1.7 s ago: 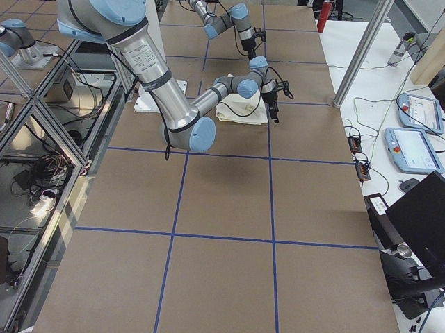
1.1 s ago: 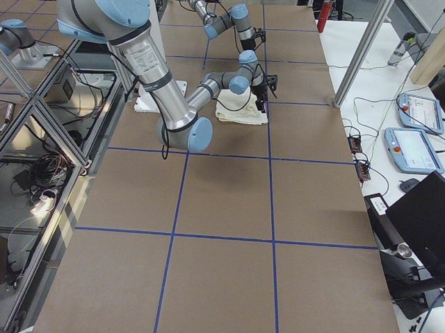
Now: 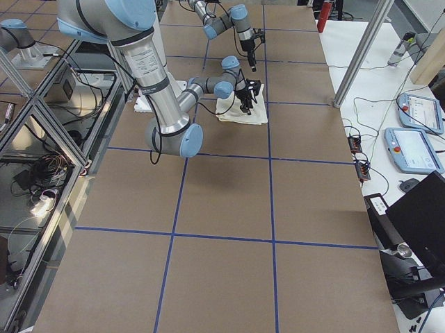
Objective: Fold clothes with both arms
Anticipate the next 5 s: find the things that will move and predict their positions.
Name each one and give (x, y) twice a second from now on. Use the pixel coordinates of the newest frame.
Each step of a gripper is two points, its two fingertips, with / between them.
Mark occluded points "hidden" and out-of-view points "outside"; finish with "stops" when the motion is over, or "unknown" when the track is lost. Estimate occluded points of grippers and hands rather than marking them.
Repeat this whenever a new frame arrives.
robot's left gripper: (255, 65)/(255, 72) (255, 65)/(255, 72) (255, 65)/(255, 72) (254, 66)/(254, 73) (241, 76)/(241, 80) (234, 81)/(234, 84) (237, 82)/(237, 85) (238, 85)/(239, 87) (236, 86)/(236, 87) (234, 87)/(234, 87) (233, 89)/(233, 89)
robot's right gripper: (252, 109)/(250, 115) (251, 111)/(251, 112) (258, 114)/(258, 115) (263, 113)/(262, 116) (274, 100)/(271, 111) stops

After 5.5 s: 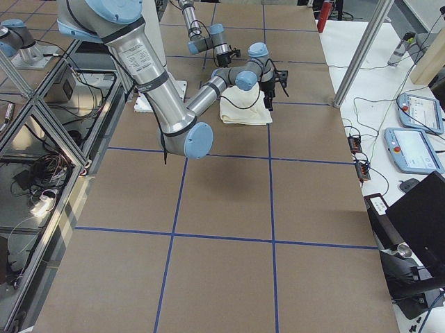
robot's left gripper: (231, 88)/(231, 88) (231, 88)/(231, 88) (238, 77)/(238, 77) (235, 76)/(236, 73) (231, 83)/(232, 82) (230, 86)/(232, 86) (230, 86)/(231, 86) (235, 73)/(235, 73) (249, 42)/(246, 47) (262, 7)/(256, 15) outside/(250, 1)
robot's right gripper: (273, 98)/(271, 111) (273, 98)/(271, 111) (273, 98)/(271, 111) (273, 98)/(271, 110) (273, 98)/(271, 110) (273, 98)/(271, 110) (273, 98)/(271, 110) (278, 98)/(276, 111) (281, 115)/(284, 129) (265, 157)/(272, 177) (231, 197)/(231, 221)

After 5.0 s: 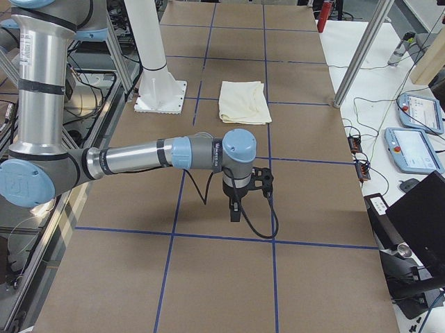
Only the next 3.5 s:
robot's left gripper: outside/(250, 2) outside outside stops
robot's right gripper: (233, 196)/(233, 219) (223, 203)/(223, 228) (221, 209)/(220, 233) stops

